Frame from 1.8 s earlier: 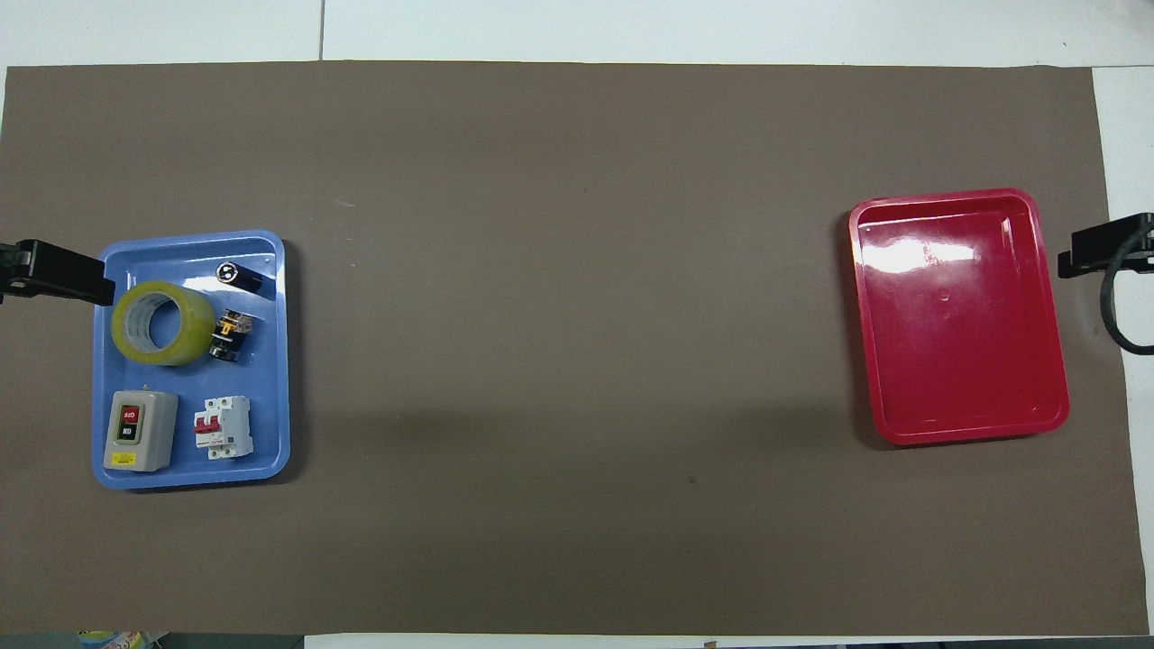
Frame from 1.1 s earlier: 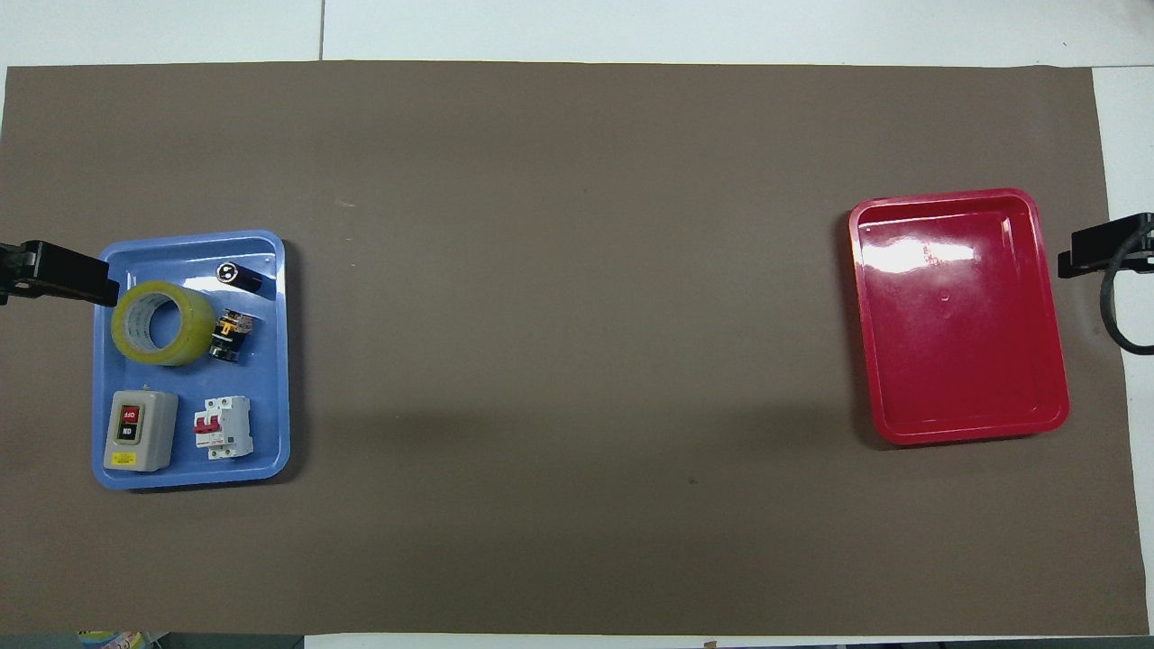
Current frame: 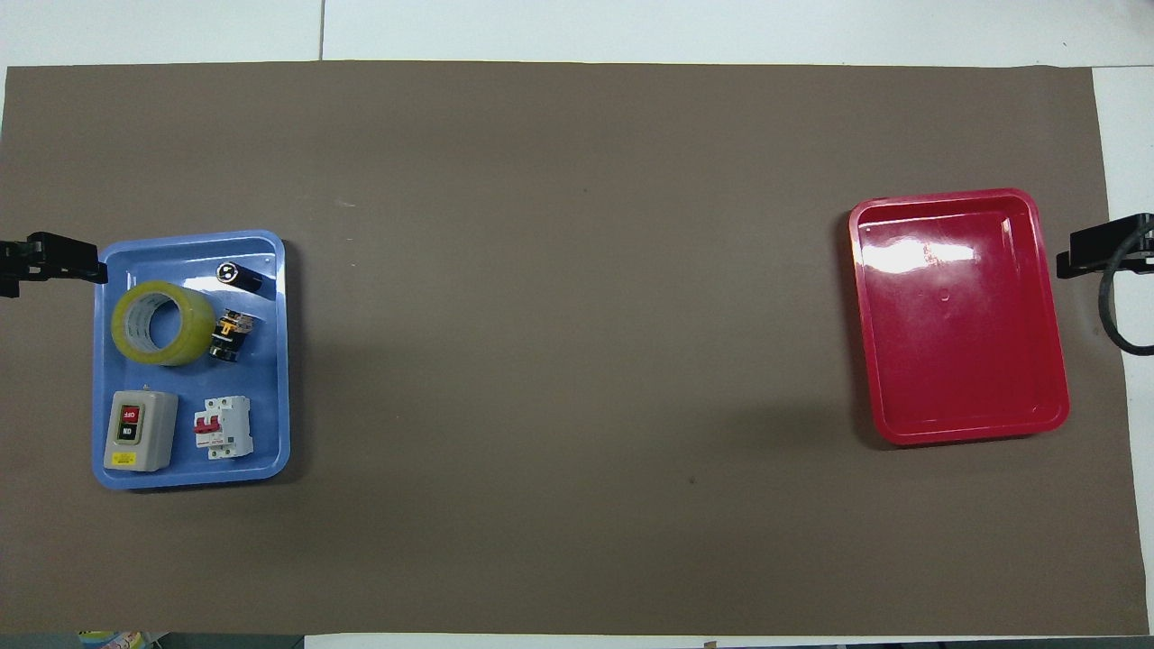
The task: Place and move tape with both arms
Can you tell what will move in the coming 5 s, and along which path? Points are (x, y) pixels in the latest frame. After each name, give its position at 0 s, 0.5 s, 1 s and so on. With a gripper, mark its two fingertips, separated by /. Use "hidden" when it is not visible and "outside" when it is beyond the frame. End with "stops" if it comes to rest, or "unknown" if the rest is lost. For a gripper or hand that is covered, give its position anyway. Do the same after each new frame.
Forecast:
yellow tape roll: (162, 323) (162, 323) (162, 323) (164, 323) (123, 320) (215, 317) (407, 320) (540, 326) (581, 330) stops
robot's left gripper: (94, 271)/(10, 285) (126, 305)/(58, 323) (151, 325)/(89, 345) (157, 339)/(129, 350) (114, 338)/(99, 344) (158, 320)/(141, 325) (410, 327)/(394, 331) (521, 318)/(506, 321) (558, 330)/(539, 333) (514, 285)/(451, 298) (329, 268)/(250, 278)
robot's right gripper: outside/(1066, 265) outside/(1064, 267) outside/(1063, 267) outside/(1062, 267) outside/(1062, 267) outside/(1062, 267) outside/(1060, 270) outside/(1059, 270) outside/(1059, 270) (1140, 269)/(1039, 264) (866, 269)/(774, 269)

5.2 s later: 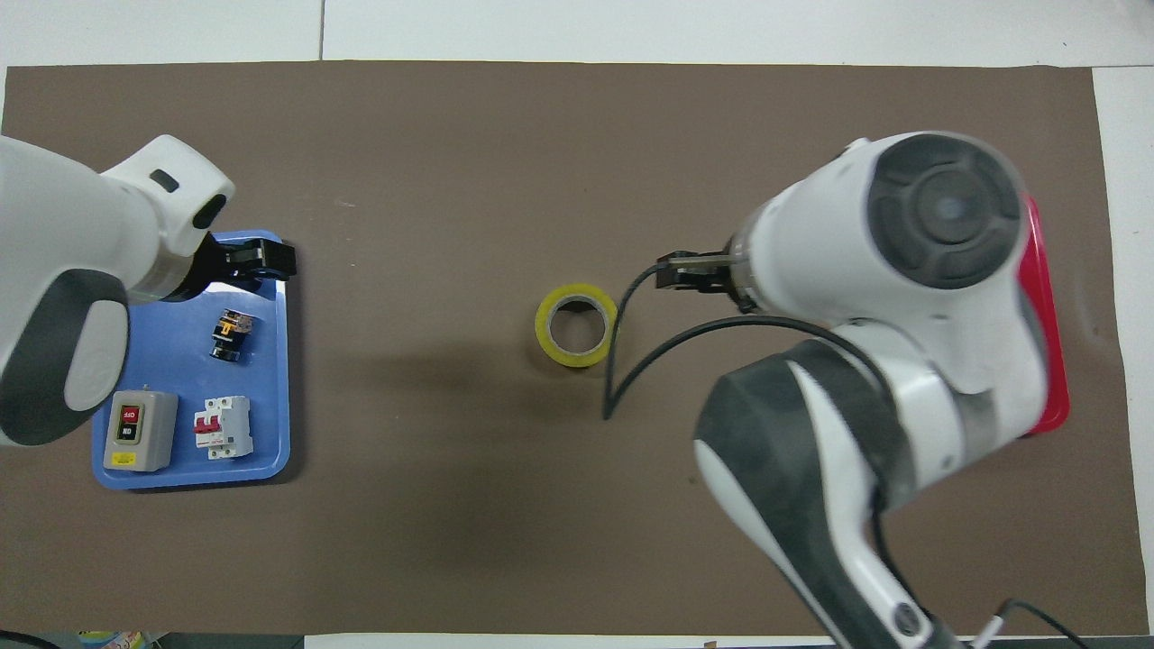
yellow tape roll: (577, 324) (577, 324) (580, 322) (651, 300) (882, 275) (974, 308) (965, 325) (958, 330) stops
robot's left gripper: (278, 268)/(195, 279) (151, 260)/(59, 274) (114, 284)/(16, 295) stops
robot's right gripper: (766, 280)/(680, 279) (651, 316)/(585, 315) (636, 316)/(593, 315) (659, 292)/(643, 292) (948, 262)/(931, 265) (1027, 302)/(1012, 306) (1010, 318)/(996, 322) (1027, 307)/(985, 317) (1109, 268)/(1026, 276) outside/(1092, 309) outside/(1095, 303)

